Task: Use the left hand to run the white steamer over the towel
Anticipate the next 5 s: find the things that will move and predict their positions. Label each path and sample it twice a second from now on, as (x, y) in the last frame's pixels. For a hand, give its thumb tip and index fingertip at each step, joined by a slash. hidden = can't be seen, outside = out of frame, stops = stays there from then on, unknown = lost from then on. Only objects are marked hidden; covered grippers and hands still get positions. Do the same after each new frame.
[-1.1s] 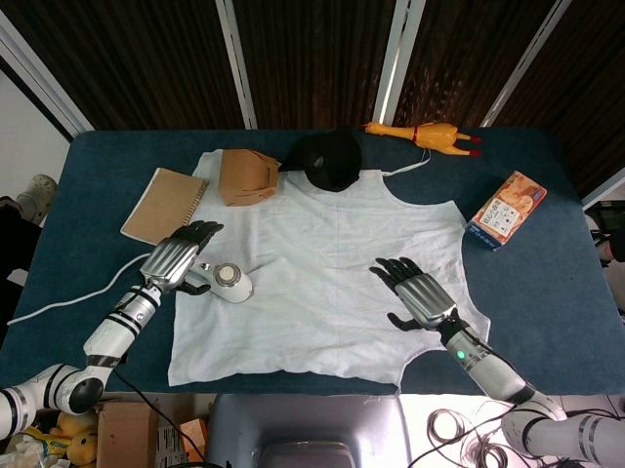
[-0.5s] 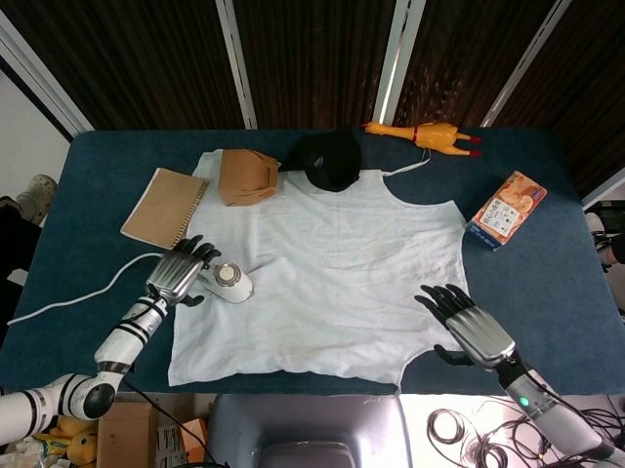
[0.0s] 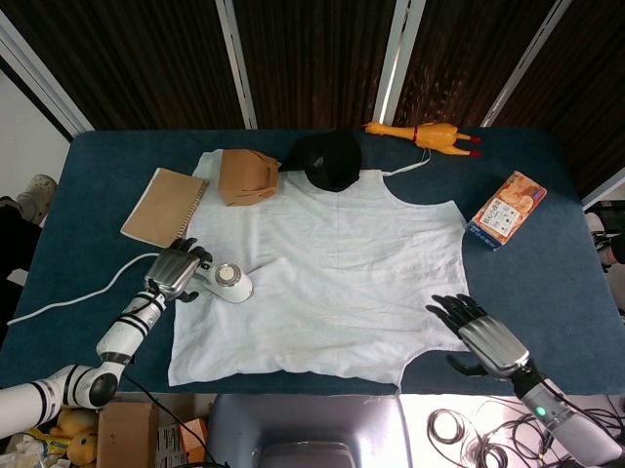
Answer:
white handheld steamer: (214, 277) (214, 277) (216, 279) (215, 285) (214, 291) (220, 295) (235, 296) (242, 293) (239, 283) (240, 268) (239, 268)
left robot hand: (198, 293)/(211, 259) (199, 293)/(211, 264) (204, 293)/(216, 265) (202, 294)/(210, 272) (200, 297)/(208, 277) (207, 300)/(215, 281) (222, 298)/(228, 282) (230, 297)/(234, 280) (227, 291)/(229, 272) (229, 279)/(226, 261) (233, 278)/(229, 260)
right robot hand: (447, 356)/(426, 307) (451, 352)/(432, 302) (456, 351)/(436, 301) (457, 351)/(438, 301) (459, 351)/(441, 301) (460, 351)/(442, 301) (463, 352)/(445, 302) stops

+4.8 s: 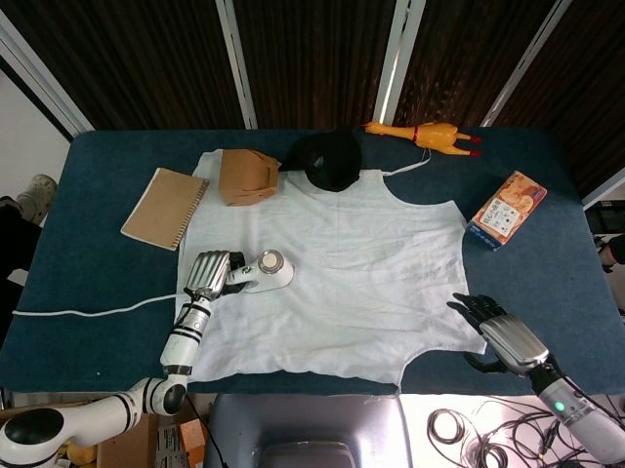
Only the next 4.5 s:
white handheld steamer: (250, 275) (222, 256) (204, 249) (230, 279) (247, 306) (234, 300) (200, 276) (186, 279) stops
left robot hand: (243, 286)/(241, 268) (217, 266)/(212, 249) (200, 259)/(193, 243) (223, 288)/(220, 271) (238, 314)/(238, 296) (224, 309)/(223, 291) (190, 287)/(188, 270) (176, 291)/(172, 272) (180, 292)/(177, 239) (144, 330)/(143, 266)
right robot hand: (464, 354)/(446, 303) (464, 355)/(446, 304) (464, 355)/(446, 304) (462, 356)/(444, 305) (461, 356)/(443, 306) (460, 356)/(442, 307) (460, 357)/(441, 307) (459, 357)/(440, 307) (458, 357)/(440, 307) (478, 355)/(464, 302)

